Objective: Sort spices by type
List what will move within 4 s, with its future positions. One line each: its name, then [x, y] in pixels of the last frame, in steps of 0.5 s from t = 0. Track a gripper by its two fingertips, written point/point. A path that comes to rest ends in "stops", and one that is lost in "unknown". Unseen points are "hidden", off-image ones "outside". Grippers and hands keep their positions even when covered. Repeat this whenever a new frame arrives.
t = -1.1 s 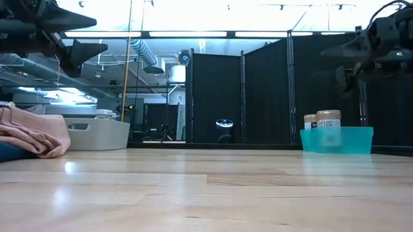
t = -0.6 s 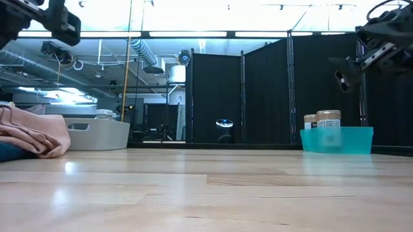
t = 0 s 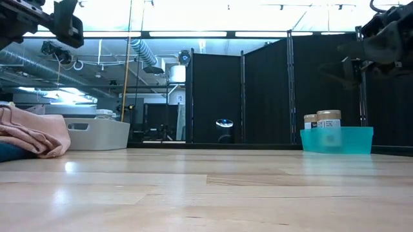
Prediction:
robot's left gripper: outside [80, 16]/outside [89, 42]/[54, 16] [96, 51]/[66, 32] [98, 53]/[70, 36] stops

